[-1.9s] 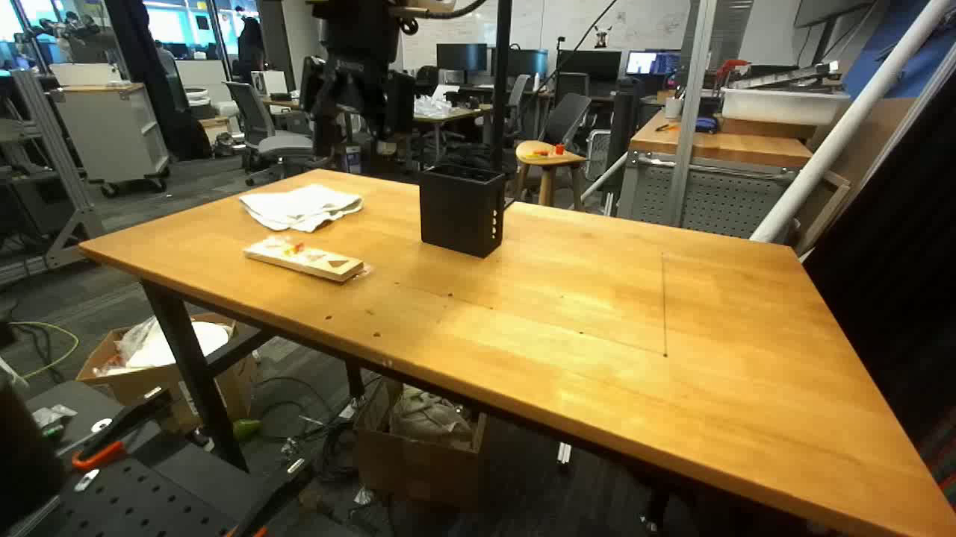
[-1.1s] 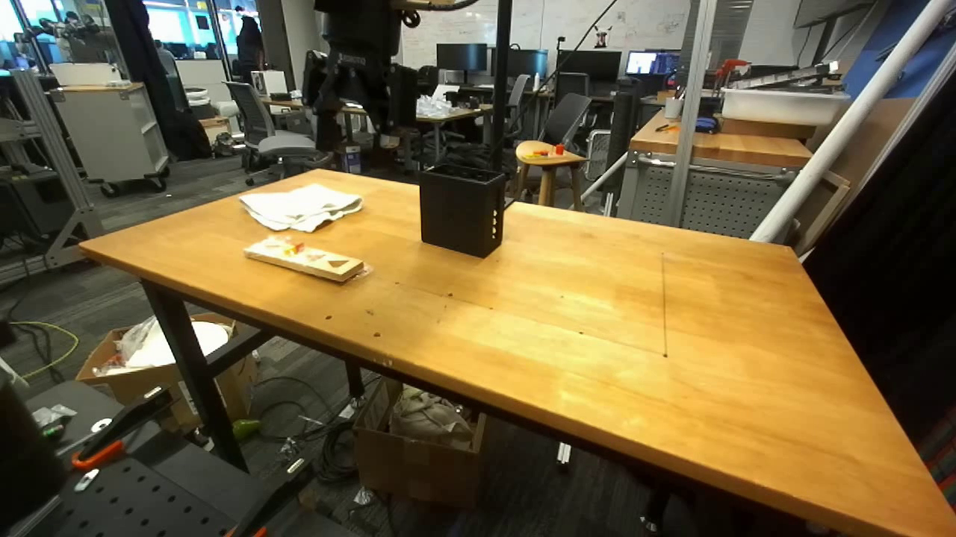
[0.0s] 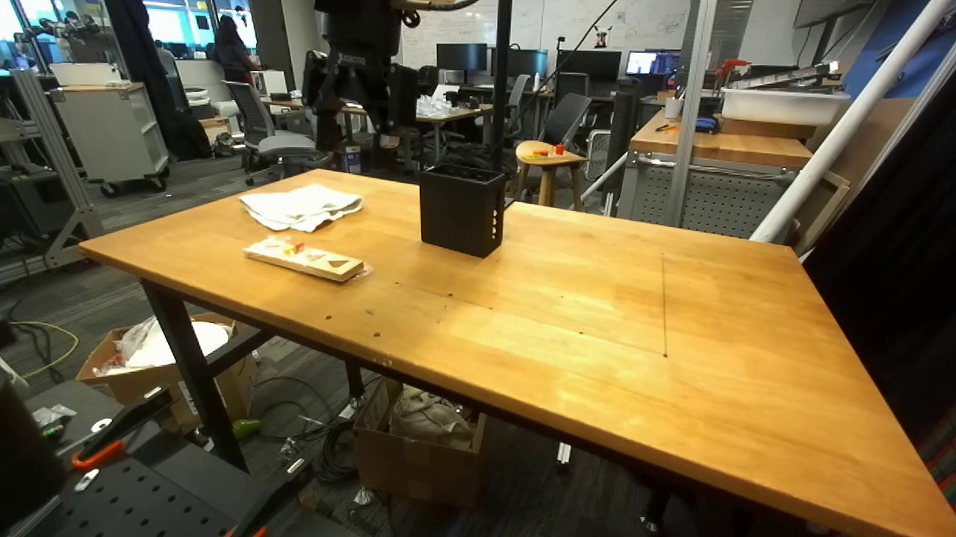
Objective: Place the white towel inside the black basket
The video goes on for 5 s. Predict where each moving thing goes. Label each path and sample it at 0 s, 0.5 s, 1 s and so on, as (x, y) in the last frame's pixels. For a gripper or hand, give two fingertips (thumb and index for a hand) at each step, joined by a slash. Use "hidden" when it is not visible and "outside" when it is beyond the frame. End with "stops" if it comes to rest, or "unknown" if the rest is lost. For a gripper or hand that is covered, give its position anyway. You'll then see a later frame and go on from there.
gripper: (380, 171)/(328, 155) (380, 171)/(328, 155) (374, 175)/(322, 159) (351, 163)/(303, 156) (333, 151)/(289, 151) (335, 149)/(293, 152) (334, 162)/(295, 165) (337, 186)/(300, 189) (338, 208)/(302, 211) (341, 215)/(319, 217) (332, 206)/(328, 207)

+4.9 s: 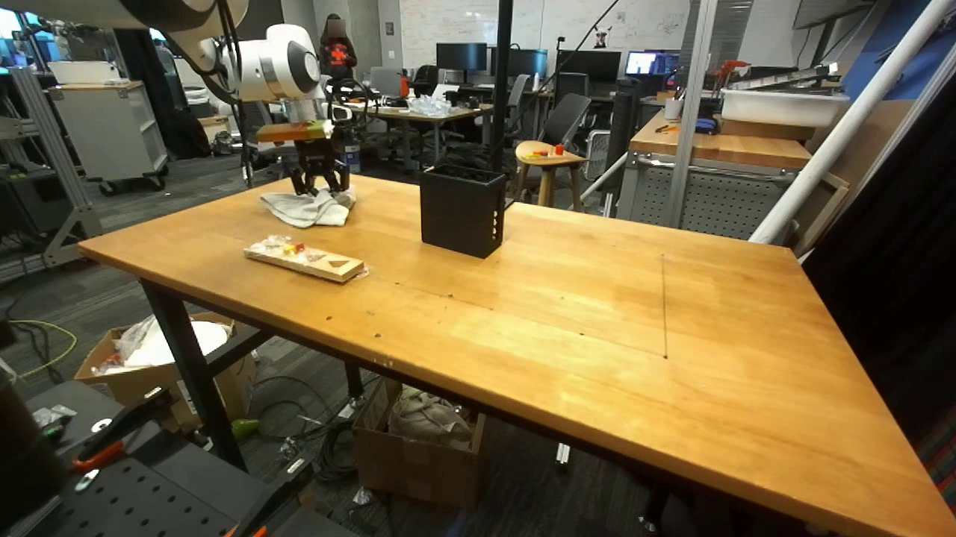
white towel: (311, 207) (349, 180) (387, 153) (426, 127) (466, 128) (478, 138) (475, 144) (464, 151) (453, 173) (451, 182) (450, 182)
gripper: (332, 208)/(327, 208) (336, 187)/(336, 187) (375, 151)/(375, 151) (436, 117)/(435, 117) (481, 119)/(480, 119) (492, 134)/(492, 134) (487, 139)/(486, 139) (476, 146)/(475, 146) (468, 172)/(467, 172) (470, 191)/(470, 191) (467, 197)/(466, 196)

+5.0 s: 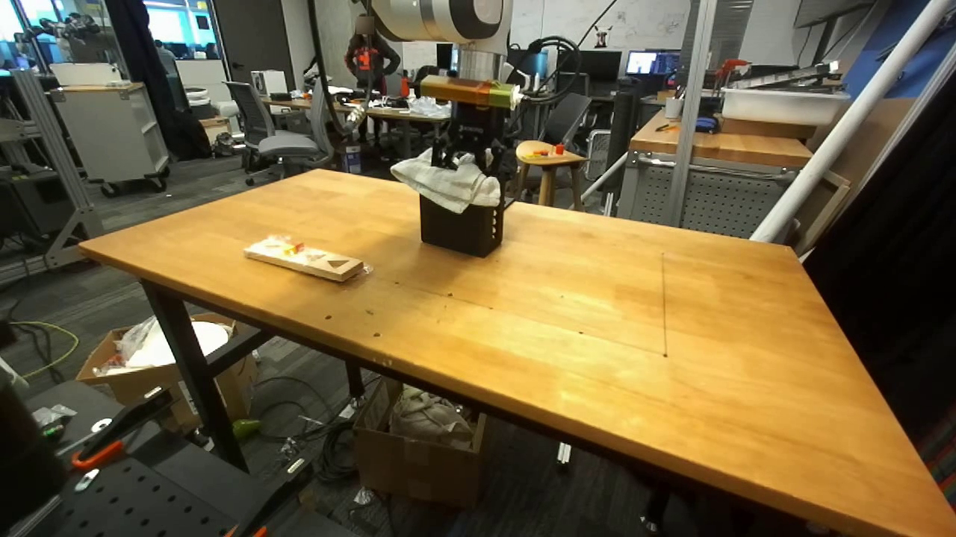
gripper: (467, 197)/(466, 196) (467, 200)/(466, 200) (482, 201)/(469, 197) (504, 191)/(464, 185) (516, 154)/(477, 154) (511, 131)/(495, 132) (498, 140)/(498, 140) (488, 157)/(487, 157) (482, 172)/(482, 172) (482, 189)/(481, 189) (483, 202)/(482, 202)

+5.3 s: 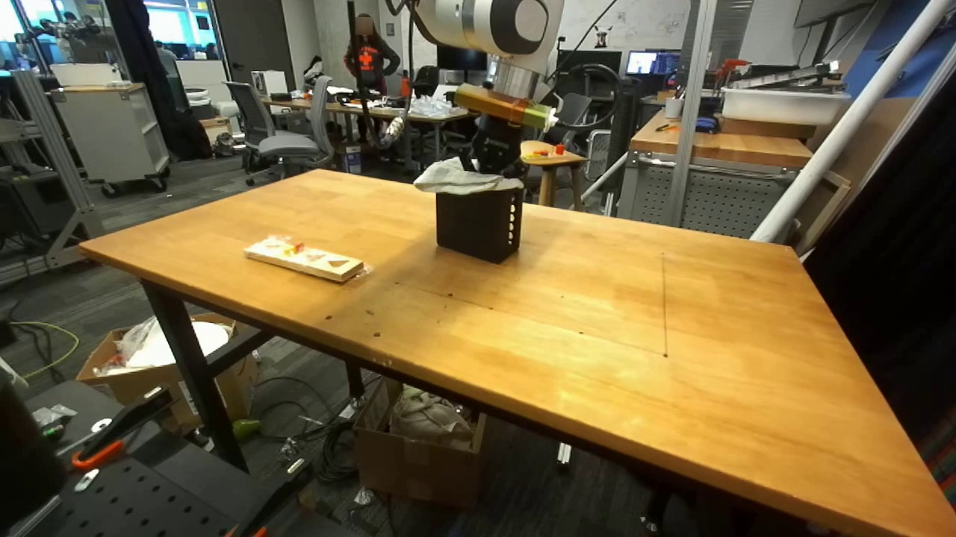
human hand: outside outside outside outside (18, 189)/(54, 198) (34, 189)/(72, 200) (35, 197)/(72, 208) (26, 208)/(61, 219) (9, 213)/(31, 224) (0, 221)/(10, 231) outside
gripper: (482, 211)/(481, 210) (483, 209)/(482, 208) (489, 185)/(489, 184) (500, 154)/(499, 154) (495, 130)/(495, 130) (494, 134)/(493, 134) (500, 130)/(500, 130) (495, 144)/(494, 144) (498, 147)/(497, 147) (497, 153)/(496, 152) (495, 157)/(494, 157)

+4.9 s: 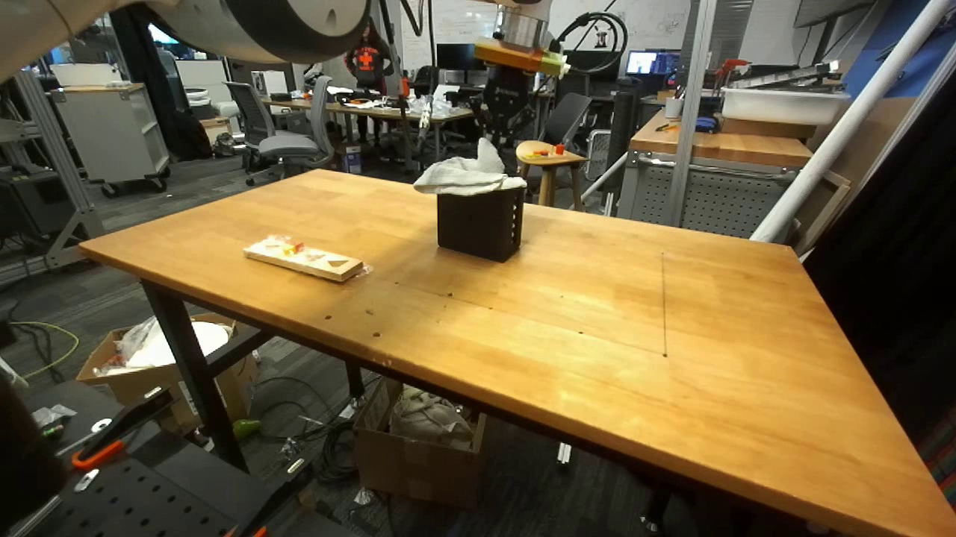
gripper: (495, 157)/(494, 157) (495, 155)/(494, 155) (493, 141)/(493, 141) (485, 146)/(485, 146) (481, 151)/(481, 151) (479, 168)/(478, 168) (473, 181)/(472, 180) (467, 197)/(467, 197) (464, 213)/(464, 213) (464, 202)/(463, 201) (467, 159)/(466, 159)

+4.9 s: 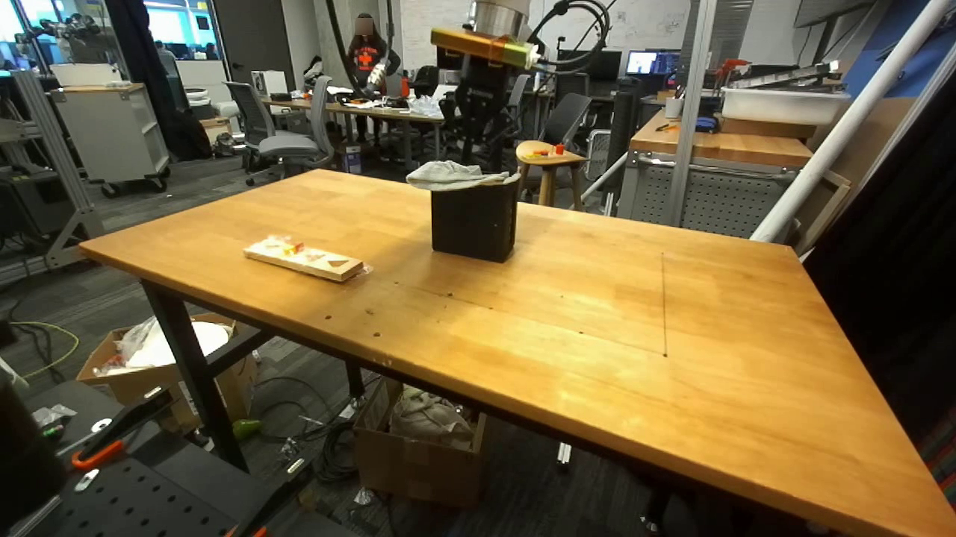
gripper: (467, 167)/(466, 167) (463, 167)/(462, 166) (458, 196)/(457, 196) (457, 205)/(456, 205) (469, 198)/(468, 198) (475, 190)/(475, 190) (479, 175)/(478, 175) (479, 172)/(478, 171) (481, 167)/(480, 166) (481, 168)/(480, 168) (480, 183)/(479, 182)

